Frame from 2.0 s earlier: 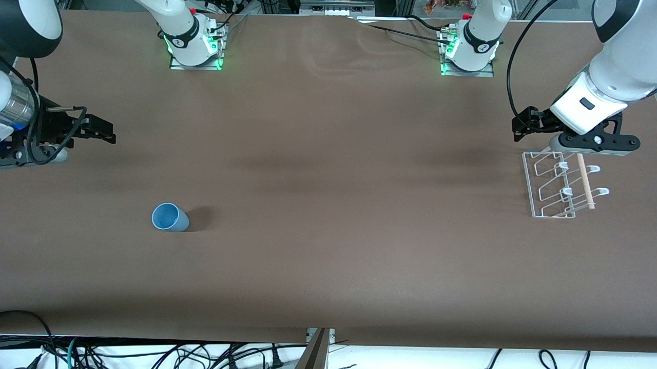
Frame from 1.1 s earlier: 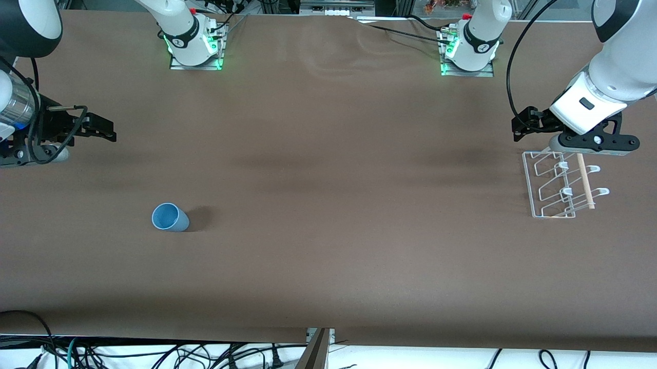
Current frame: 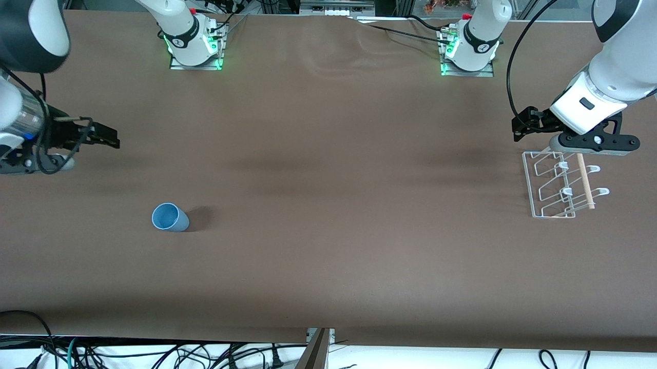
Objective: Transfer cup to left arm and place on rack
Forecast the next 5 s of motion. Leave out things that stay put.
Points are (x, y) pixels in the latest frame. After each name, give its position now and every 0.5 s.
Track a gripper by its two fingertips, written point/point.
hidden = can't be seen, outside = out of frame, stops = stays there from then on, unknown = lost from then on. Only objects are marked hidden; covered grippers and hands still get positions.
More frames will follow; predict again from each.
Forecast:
robot's right gripper: (80, 148)/(117, 145) (121, 169)/(153, 165) (119, 199)/(149, 193) (134, 210)/(163, 206) (138, 216)/(165, 213) (135, 223)/(164, 219) (134, 225)/(163, 222) (136, 227)/(165, 225) (141, 227)/(164, 226) (152, 226)/(169, 226) (168, 224)/(169, 224)

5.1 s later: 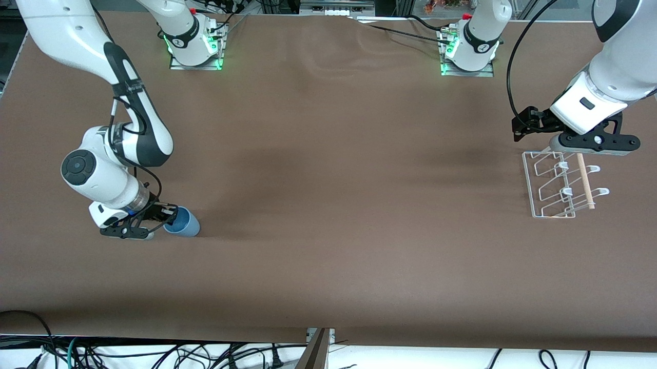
blue cup: (182, 221) (238, 189) (313, 164) (360, 163) (383, 155) (386, 154) (388, 154) (389, 154) (391, 154) (413, 154) (476, 157)
robot's left gripper: (516, 137)/(557, 140) (516, 137)/(556, 140) (488, 136)/(523, 144) (458, 133)/(483, 156) (437, 136)/(449, 171) (413, 135)/(419, 172) (401, 139)/(405, 175) (393, 144)/(396, 173) (395, 145)/(397, 174) (412, 140)/(413, 169) (483, 145)/(485, 173)
robot's right gripper: (169, 221)/(171, 221) (222, 184)/(223, 185) (300, 159)/(301, 160) (348, 158)/(349, 159) (372, 149)/(373, 149) (375, 147)/(376, 148) (377, 149)/(378, 150) (378, 149)/(379, 150) (372, 153)/(378, 157) (298, 162)/(315, 181) (183, 170)/(204, 190)

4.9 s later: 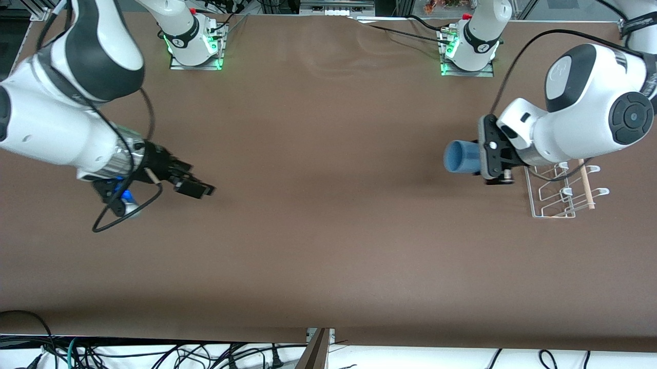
blue cup: (466, 157) (536, 159) hidden hidden (575, 147) (577, 149) (579, 153) (578, 154) (559, 166) hidden hidden
robot's left gripper: (472, 145)/(474, 173) (547, 143)/(551, 171) (575, 150)/(585, 177) (578, 145)/(589, 170) (569, 140)/(583, 161) (572, 141)/(585, 162) (570, 145)/(583, 166) (572, 146)/(585, 166) (567, 144)/(584, 169) (564, 142)/(589, 163) (533, 144)/(568, 159)
robot's right gripper: (193, 171)/(214, 191) (115, 163)/(144, 175) (93, 128)/(128, 130) (93, 128)/(129, 128) (93, 132)/(130, 132) (104, 138)/(141, 136) (97, 132)/(133, 131) (76, 111)/(112, 110) (71, 120)/(109, 118) (73, 129)/(110, 128) (78, 140)/(115, 140)

